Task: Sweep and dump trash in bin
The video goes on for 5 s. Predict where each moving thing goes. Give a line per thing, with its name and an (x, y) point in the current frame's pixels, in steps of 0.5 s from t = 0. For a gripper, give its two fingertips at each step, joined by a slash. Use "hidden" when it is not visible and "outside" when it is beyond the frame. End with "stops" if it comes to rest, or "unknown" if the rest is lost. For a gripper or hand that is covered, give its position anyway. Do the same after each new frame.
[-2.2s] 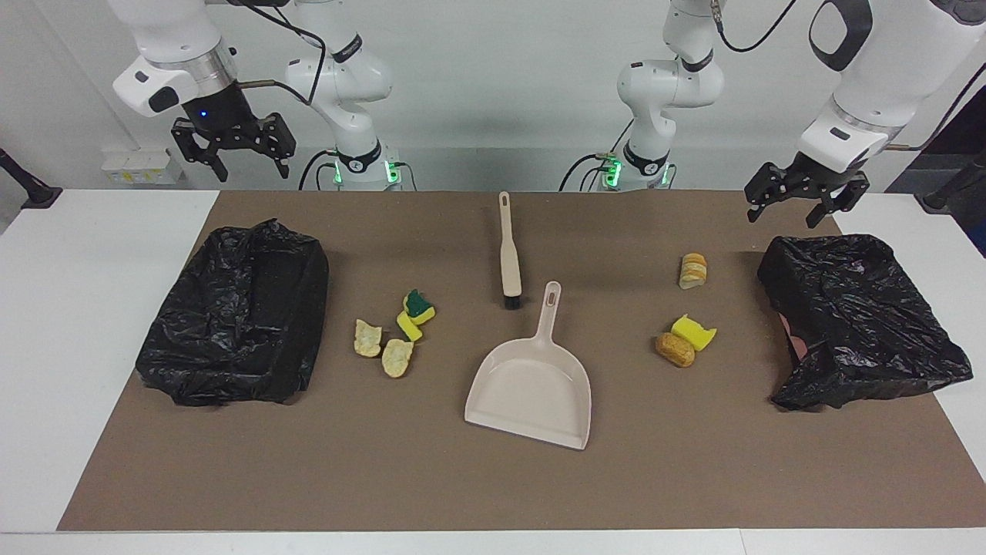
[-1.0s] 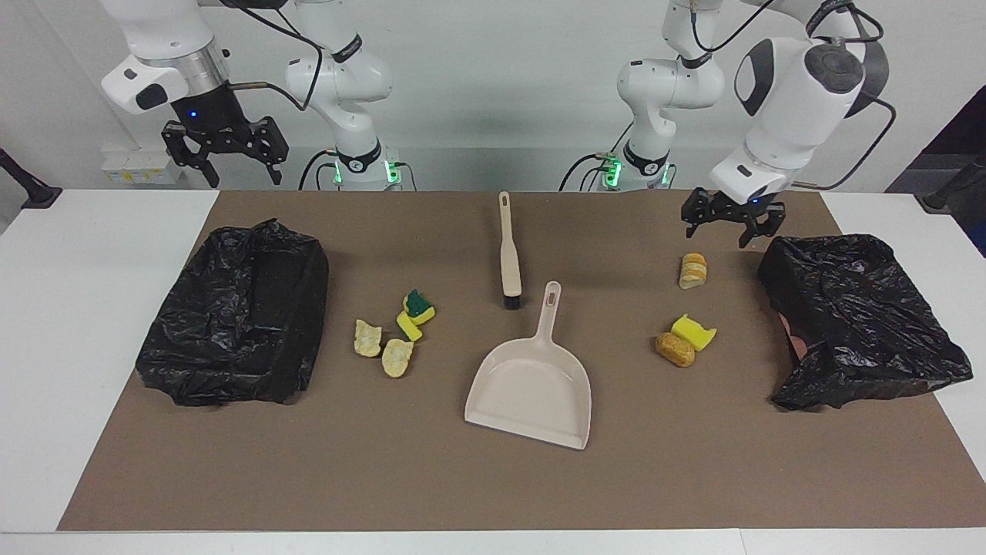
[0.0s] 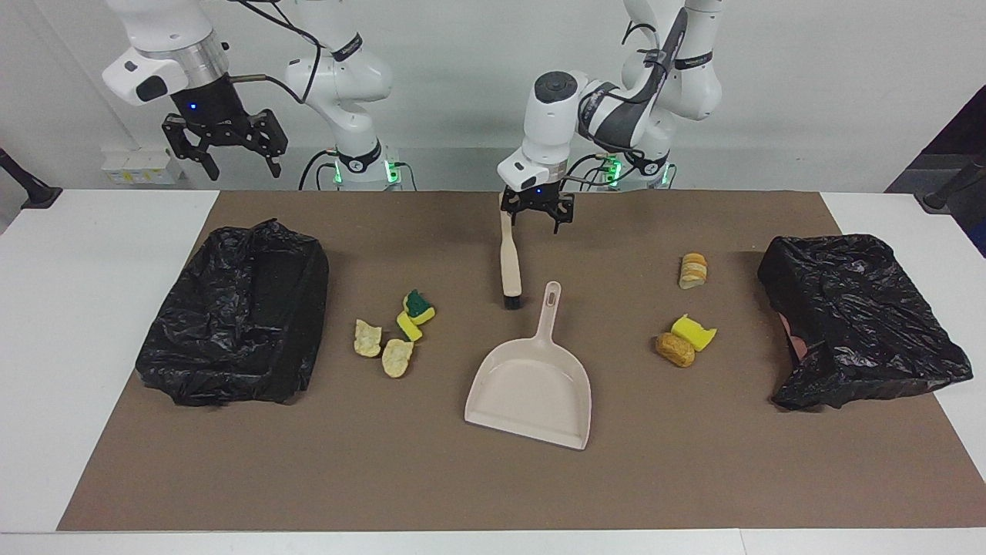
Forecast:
beige hand brush: (508, 253) (508, 253) (508, 253) (505, 255) (516, 252) (562, 249) (631, 257) (688, 256) (706, 249) (697, 264) (681, 274)
striped bread piece: (693, 270) (693, 270) (693, 270) (693, 270) (693, 270) (693, 270) (693, 270) (693, 270) (691, 273) (682, 285) (662, 298)
robot's left gripper: (516, 225)/(554, 232) (486, 221)/(522, 225) (486, 224)/(519, 228) (493, 228)/(513, 231) (506, 230)/(516, 230) (538, 217)/(548, 214) (602, 228)/(611, 223) (655, 232)/(664, 225) (678, 219)/(686, 212) (671, 238)/(680, 234) (667, 244)/(678, 242)
robot's right gripper: (218, 176)/(275, 173) (229, 186)/(284, 183) (229, 185)/(284, 182) (229, 185)/(284, 182) (229, 185)/(284, 182) (231, 186)/(285, 183) (293, 193)/(346, 195) (382, 237)/(430, 245) (470, 302)/(515, 312) (519, 311)/(562, 316) (522, 316)/(559, 320)

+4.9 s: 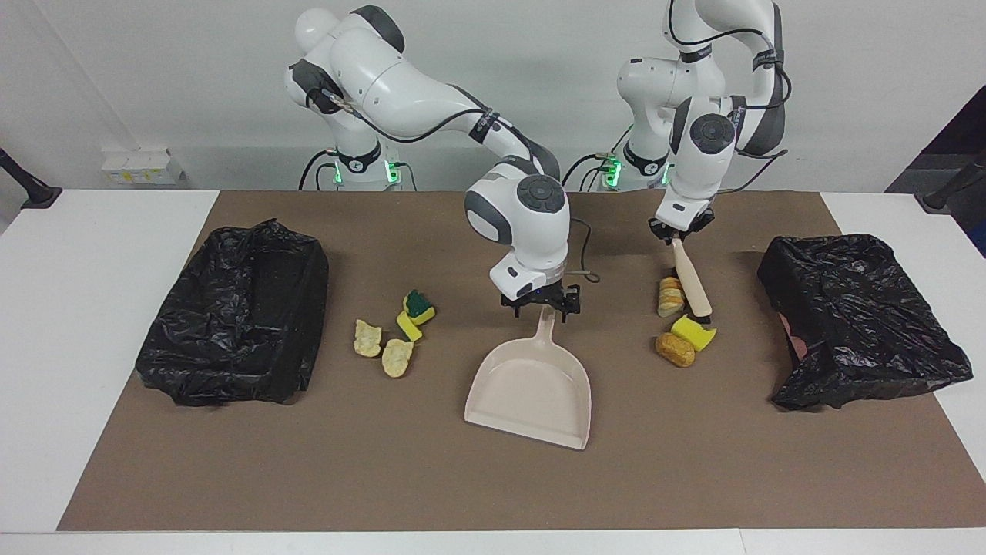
beige hand brush: (687, 274) (666, 274) (648, 273) (677, 293) (715, 323) (697, 327) (657, 310) (602, 295) (557, 278) (614, 272) (646, 265)
beige dustpan: (532, 382) (536, 381) (515, 354) (512, 320) (530, 302) (532, 301) (531, 299) (527, 297) (525, 295) stops
striped bread piece: (670, 296) (644, 302) (617, 298) (616, 298) (616, 298) (616, 297) (614, 295) (601, 285) (595, 274) (599, 280) (601, 281)
yellow sponge piece: (693, 331) (680, 328) (655, 330) (643, 334) (626, 331) (624, 331) (609, 327) (566, 303) (528, 281) (529, 272) (530, 270)
brown bread roll: (673, 350) (672, 351) (671, 352) (670, 353) (670, 353) (663, 351) (628, 343) (571, 326) (519, 306) stops
robot's left gripper: (668, 243)/(679, 241) (654, 242)/(665, 242) (631, 241)/(643, 242) (667, 246)/(680, 247) (712, 288)/(725, 290) (697, 290)/(709, 293) (661, 275)/(673, 278) (593, 257)/(603, 260) (551, 239)/(562, 242) (604, 235)/(616, 235) (633, 230)/(643, 229)
robot's right gripper: (520, 315)/(562, 320) (536, 312)/(551, 314) (484, 293)/(499, 289) (436, 267)/(445, 256) (468, 273)/(474, 263) stops

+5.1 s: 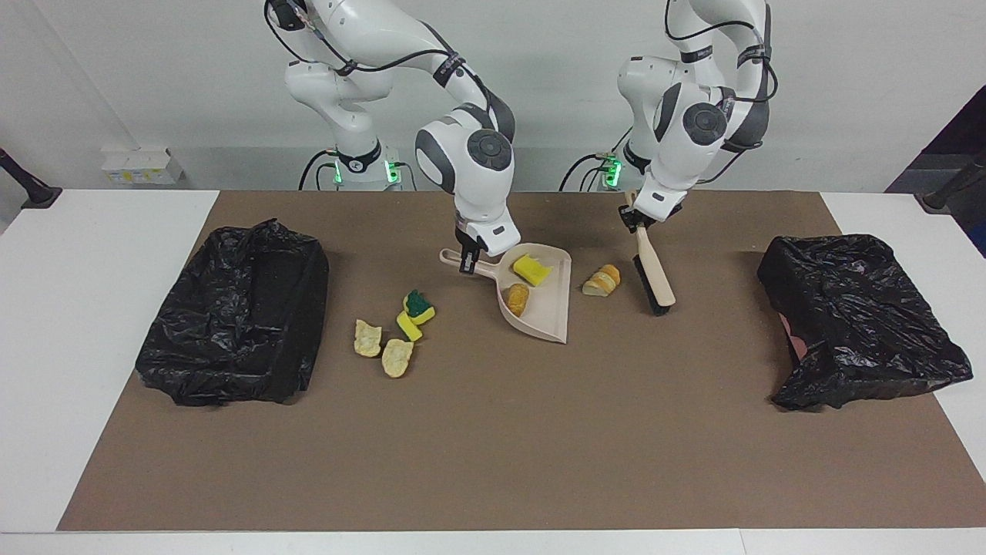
beige hand brush: (650, 264) (596, 270) (565, 280) (592, 291) (599, 285) (559, 256) (541, 245) (539, 243) (536, 236) stops
beige dustpan: (525, 287) (525, 287) (525, 287) (517, 286) (458, 279) (337, 266) (239, 257) (198, 248) (206, 246) (192, 238) (303, 264)
striped bread piece: (601, 281) (572, 287) (535, 301) (525, 300) (464, 293) (342, 282) (251, 275) (245, 280) (279, 299) (277, 299) hidden
yellow sponge piece: (530, 270) (530, 270) (524, 270) (515, 268) (459, 258) (346, 245) (258, 238) (243, 239) (272, 247) (260, 244) hidden
brown bread roll: (518, 299) (518, 299) (515, 299) (503, 297) (438, 288) (309, 274) (214, 264) (218, 268) (265, 272) (276, 261) hidden
robot's left gripper: (631, 231)/(641, 229) (583, 239)/(594, 238) (542, 246)/(552, 246) (591, 262)/(602, 261) (595, 260)/(606, 258) (542, 226)/(553, 224) (527, 218)/(537, 217) (521, 217)/(542, 215) (528, 236)/(566, 232) (588, 244)/(633, 244) (668, 260)/(717, 265)
robot's right gripper: (467, 273)/(470, 262) (467, 273)/(470, 262) (467, 274)/(470, 262) (466, 274)/(469, 262) (410, 244)/(417, 232) (262, 218)/(273, 207) (151, 206)/(164, 195) (113, 212)/(121, 199) (127, 209)/(133, 195) (109, 185)/(117, 170) (240, 188)/(256, 181)

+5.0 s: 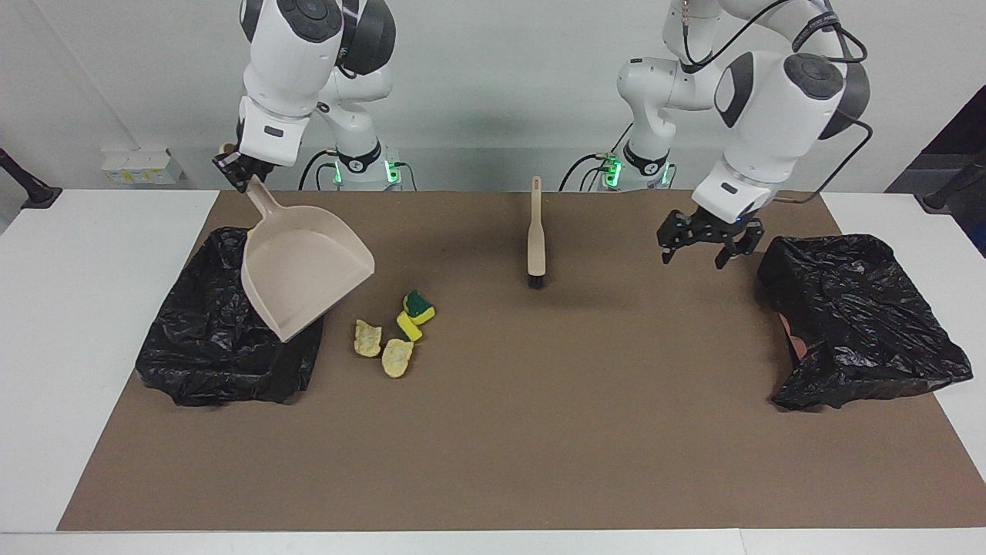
beige hand brush: (536, 236) (536, 236) (536, 236) hidden hidden (536, 236) (536, 236) (536, 236) (535, 236) (528, 237) (487, 239)
beige dustpan: (302, 264) (399, 312) (502, 374) (541, 387) stops
robot's left gripper: (667, 260)/(716, 265) (752, 253)/(801, 256) (764, 221)/(813, 220) (759, 212)/(810, 214) (755, 211)/(805, 214) (712, 218)/(764, 227) (647, 260)/(697, 273) (568, 295)/(612, 308) (533, 311)/(574, 321) (532, 320)/(560, 327) (539, 322)/(554, 324)
robot's right gripper: (239, 187)/(254, 180) (380, 233)/(396, 232) (508, 299)/(523, 301) (539, 318)/(554, 319) (524, 302)/(567, 304) (522, 224)/(564, 226) (516, 217)/(553, 219) (516, 209)/(552, 210) (517, 208)/(546, 209) (521, 212)/(531, 212) (484, 201)/(494, 201)

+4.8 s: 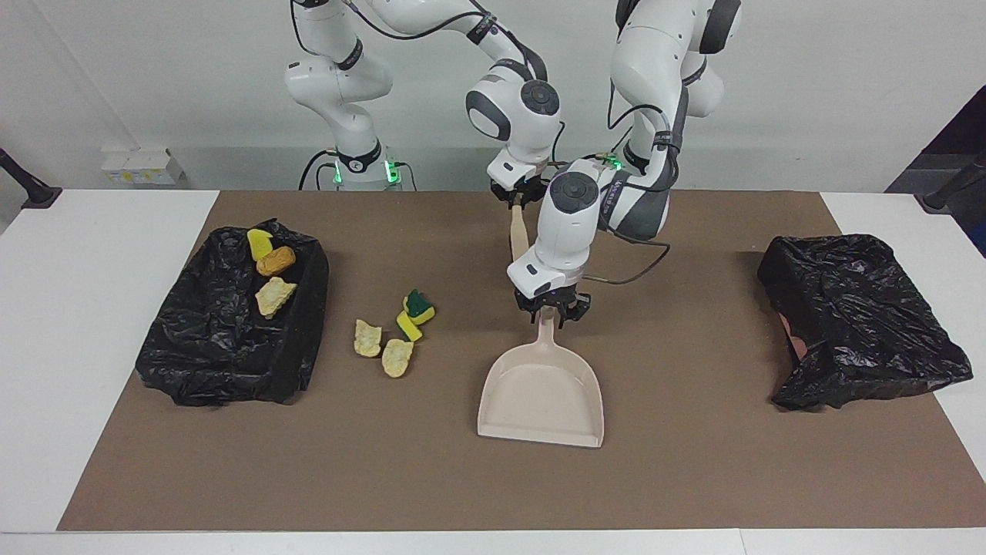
beige hand brush: (519, 236) (446, 243) (360, 285) (345, 314) (376, 315) (402, 309) (440, 297) (427, 294) (405, 326) (446, 324) (480, 299)
beige dustpan: (542, 387) (553, 391) (576, 380) (568, 349) (540, 314) (531, 296) (522, 298) (522, 299) (522, 299) (522, 300) (529, 310)
pale bread piece: (367, 338) (367, 338) (367, 338) (368, 338) (394, 330) (420, 324) (464, 316) (492, 321) (504, 322) (513, 312) (518, 311)
pale bread piece: (397, 358) (397, 358) (397, 358) (397, 358) (407, 359) (423, 358) (439, 361) (440, 358) (441, 357) (481, 336) (509, 330)
green and yellow sponge piece: (419, 305) (419, 305) (419, 305) (419, 305) (425, 303) (441, 295) (466, 287) (503, 283) (518, 283) stops
yellow sponge piece with green backing: (410, 325) (410, 325) (410, 325) (410, 325) (418, 324) (442, 313) (482, 297) (510, 307) (530, 313) (540, 311) (543, 315)
robot's left gripper: (534, 320)/(559, 325) (548, 324)/(562, 326) (600, 312)/(615, 317) (611, 286)/(624, 295) (595, 272)/(602, 283) (582, 264)/(587, 275) (572, 262)/(579, 272) (572, 263)/(578, 273) stops
robot's right gripper: (510, 208)/(521, 208) (444, 201)/(455, 202) (353, 246)/(365, 247) (330, 278)/(342, 279) (373, 274)/(384, 273) (385, 272)/(396, 271) (435, 263)/(446, 262) (464, 247)/(474, 245) (363, 290)/(375, 288) (425, 290)/(436, 287) (466, 260)/(476, 256)

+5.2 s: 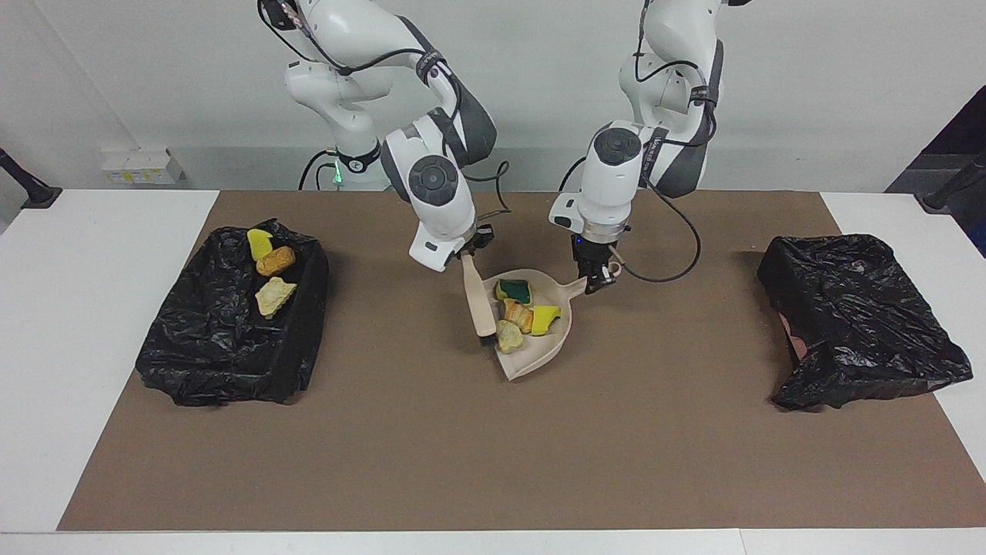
beige hand brush: (478, 293) (432, 254) (451, 232) (501, 244) (516, 255) stops
beige dustpan: (533, 316) (536, 324) (580, 323) (646, 312) (730, 295) (813, 282) (878, 286) (913, 292) (941, 282) (945, 275) (935, 276)
pale bread piece: (518, 315) (524, 322) (568, 320) (632, 308) (716, 291) (798, 279) (854, 287) (855, 303) (840, 308) stops
pale bread piece: (510, 336) (515, 341) (557, 341) (620, 328) (706, 311) (790, 299) (844, 309) (838, 330) stops
green and yellow sponge piece: (513, 291) (520, 297) (563, 292) (627, 281) (709, 264) (788, 253) (849, 259) (879, 268) (896, 271) (858, 291) (858, 291)
yellow sponge piece with green backing: (544, 319) (551, 328) (596, 329) (661, 320) (744, 304) (827, 289) (892, 293) (913, 300) (885, 317) stops
robot's left gripper: (582, 282)/(589, 292) (590, 293)/(596, 304) (641, 294)/(648, 307) (718, 289)/(725, 302) (794, 275)/(801, 288) (892, 252)/(901, 265) (967, 244)/(978, 257) outside outside outside outside
robot's right gripper: (459, 256)/(470, 253) (418, 217)/(430, 215) (440, 185)/(452, 184) (508, 212)/(519, 212) (509, 224)/(519, 224) (508, 228)/(520, 227) (492, 235)/(526, 231) (402, 269)/(446, 274) (288, 268)/(340, 272) (230, 197)/(285, 201) (220, 185)/(277, 186)

